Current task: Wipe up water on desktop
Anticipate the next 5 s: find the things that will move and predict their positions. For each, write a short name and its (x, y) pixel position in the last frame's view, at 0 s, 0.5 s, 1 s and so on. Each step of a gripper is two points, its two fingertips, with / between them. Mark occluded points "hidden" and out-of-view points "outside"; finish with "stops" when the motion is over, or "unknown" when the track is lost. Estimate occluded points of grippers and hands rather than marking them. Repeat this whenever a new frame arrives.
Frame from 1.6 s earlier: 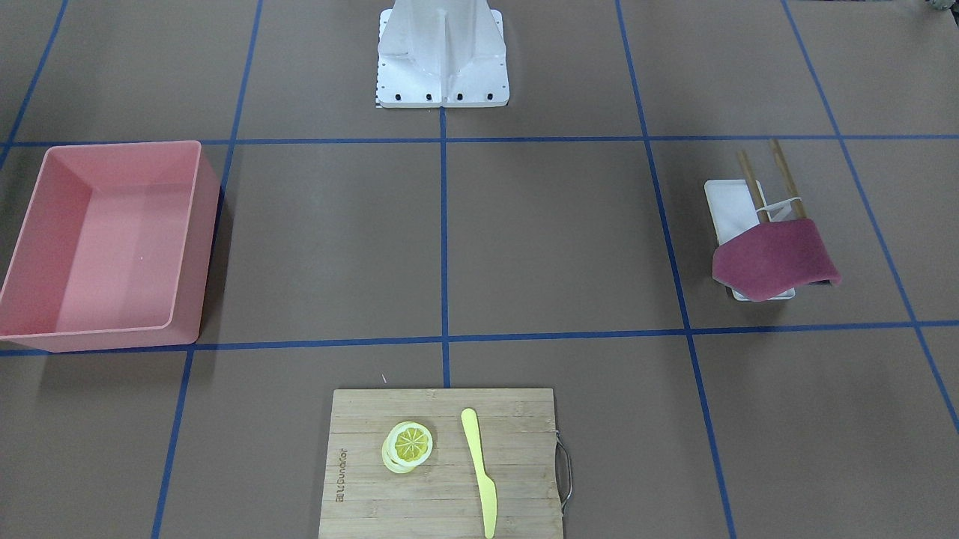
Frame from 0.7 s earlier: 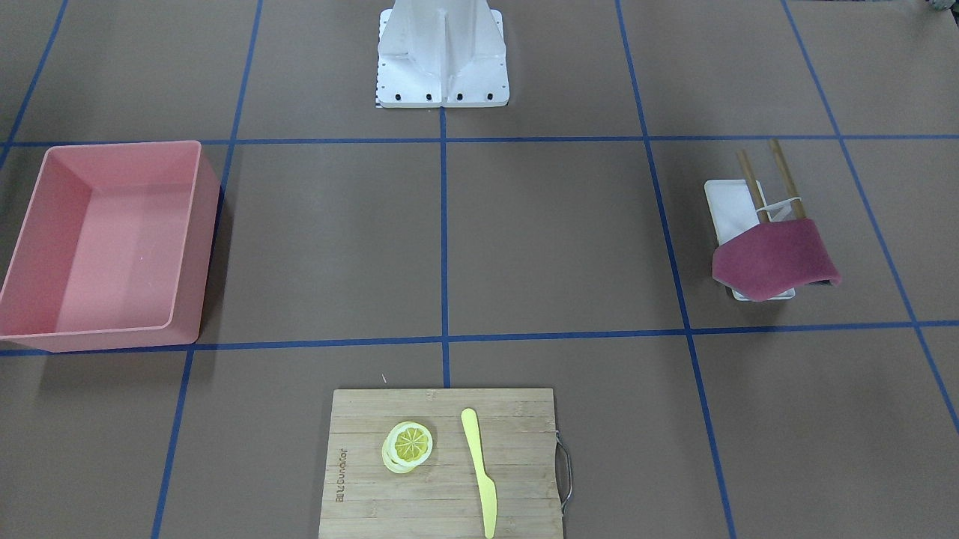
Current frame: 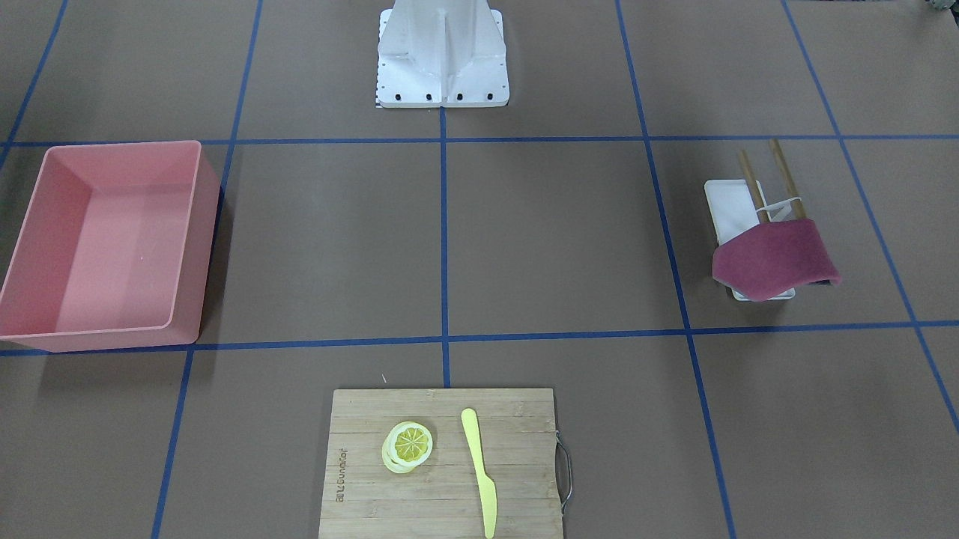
magenta cloth: (773, 259) (773, 259) (773, 259) (773, 259) (773, 259) (773, 259) (774, 258) (774, 257) (775, 256) (808, 251) (840, 253)
robot's left gripper: outside outside outside outside (913, 270)/(873, 270) (847, 268)/(811, 268) (844, 265)/(809, 265) (832, 263)/(813, 262) (823, 260)/(820, 260) (858, 249)/(856, 249) (901, 244)/(899, 244)

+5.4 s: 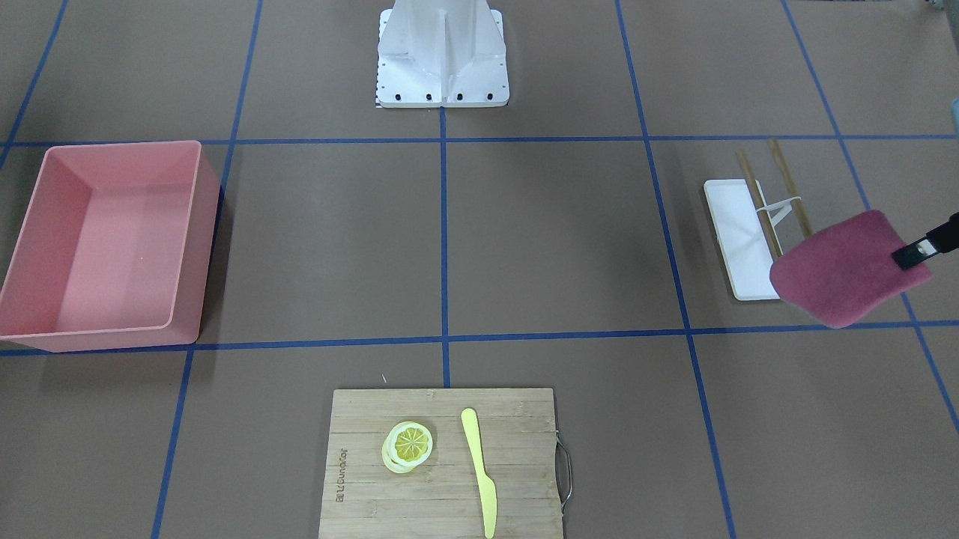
magenta cloth: (848, 268) (762, 290) (672, 302) (575, 291) (509, 274) (464, 254) (420, 234) (402, 226) (394, 223) (390, 224) (374, 233)
robot's left gripper: (896, 263)/(896, 263) (827, 294)/(826, 296) (713, 299)/(712, 301) (601, 289)/(599, 291) (529, 268)/(527, 271) (473, 262)/(471, 265) (432, 232)/(431, 235) (416, 214)/(415, 217) (417, 214)/(415, 216) (423, 216)/(415, 223) (486, 207)/(450, 239)
robot's right gripper: outside outside outside (185, 226)/(110, 275) (347, 188)/(289, 230) (404, 166)/(353, 206) (408, 167)/(361, 204) (407, 172)/(369, 203) (397, 187)/(385, 196) (392, 190)/(390, 192) (377, 201)/(375, 203)

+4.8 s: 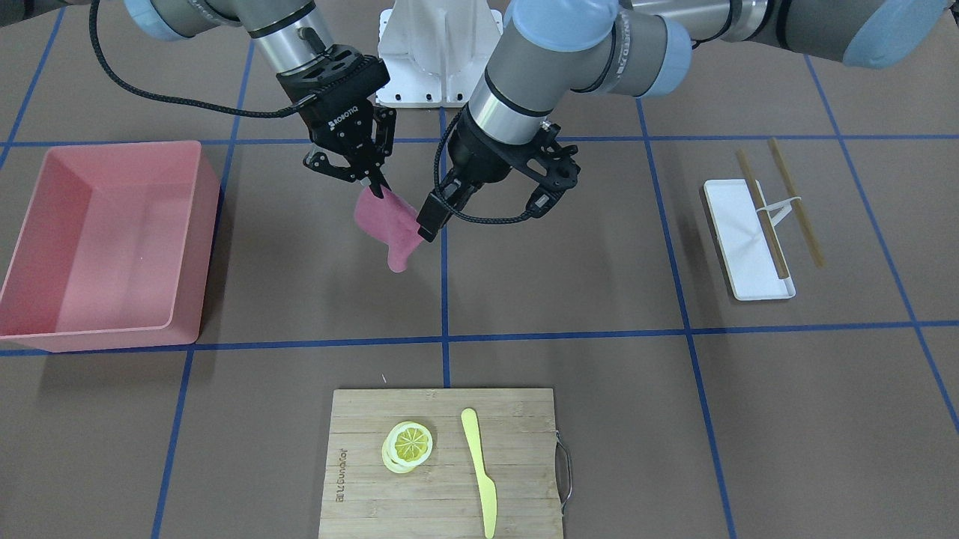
magenta cloth: (388, 225) (346, 249) (304, 274) (304, 271) (303, 267) (303, 264) (337, 229) (376, 190) (374, 203) (347, 249) (322, 288)
robot's left gripper: (455, 210)/(429, 236) (567, 213)/(516, 231) (703, 227)/(642, 229) (760, 227)/(701, 233) (789, 231)/(731, 240) (840, 235)/(777, 242) (883, 245)/(817, 254) (898, 251)/(831, 260) (896, 255)/(828, 263) stops
robot's right gripper: (386, 195)/(384, 197) (348, 218)/(345, 220) (296, 246)/(294, 248) (278, 273)/(275, 274) (287, 279)/(284, 280) (327, 246)/(326, 247) (379, 179)/(377, 181) (402, 136)/(400, 138) (382, 186)/(380, 187) (343, 248)/(340, 249) (289, 308)/(286, 310)

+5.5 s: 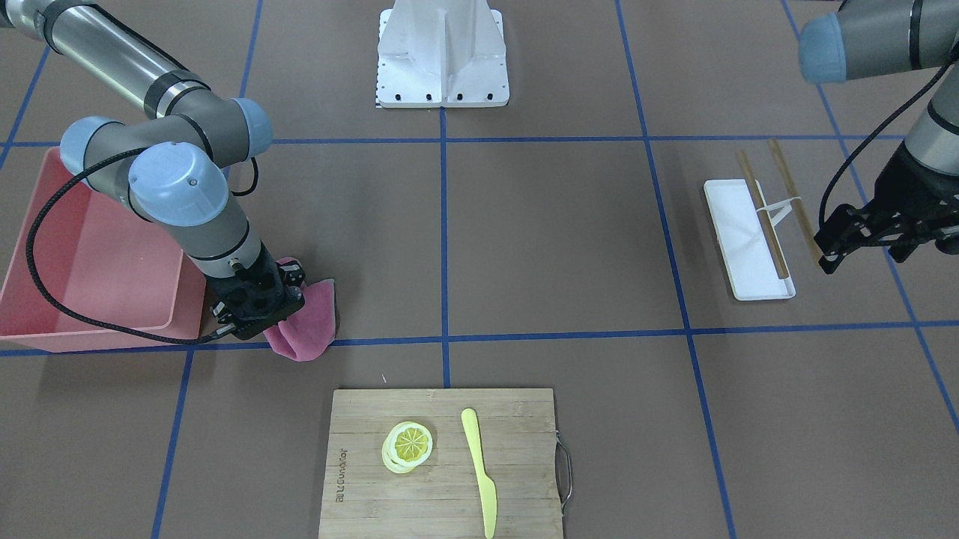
magenta cloth: (300, 316) (306, 256) (313, 196) (325, 197) (313, 247) (298, 303) (249, 303) (178, 267) (106, 230) (78, 216) (97, 226)
robot's right gripper: (282, 318)/(280, 319) (306, 259)/(303, 261) (312, 184)/(310, 185) (322, 183)/(320, 185) (311, 254)/(308, 255) (291, 302)/(289, 303) (272, 317)/(269, 319) (184, 284)/(180, 286) (54, 214)/(50, 215) (35, 183)/(32, 184) (66, 175)/(35, 183)

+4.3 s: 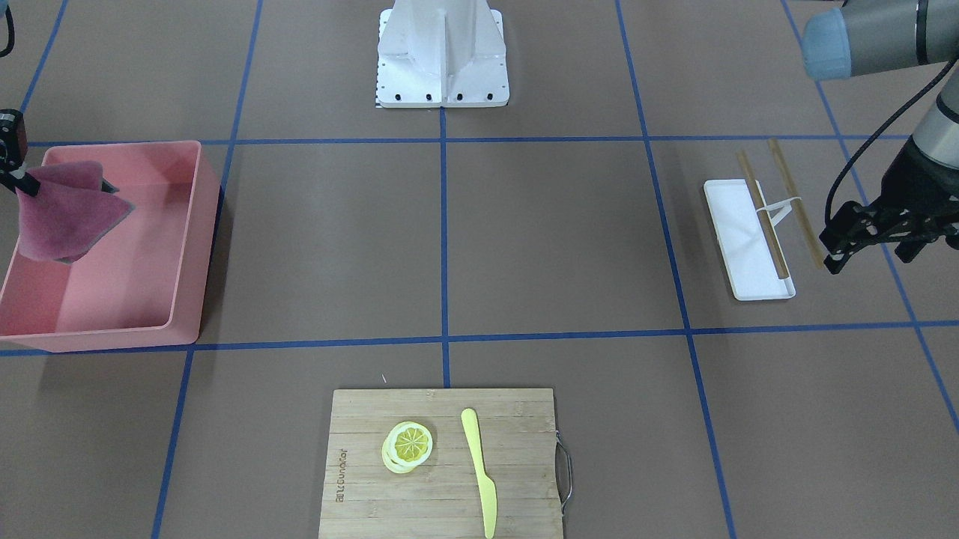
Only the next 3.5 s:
magenta cloth: (69, 211) (88, 221) (106, 231) (125, 241) stops
robot's left gripper: (900, 259)/(833, 268) (898, 256)/(831, 266) (899, 257)/(832, 266) (934, 245)/(865, 250) outside/(950, 216) outside outside outside
robot's right gripper: (36, 192)/(32, 193) (48, 181)/(43, 182) (67, 172)/(13, 185) outside outside outside outside outside

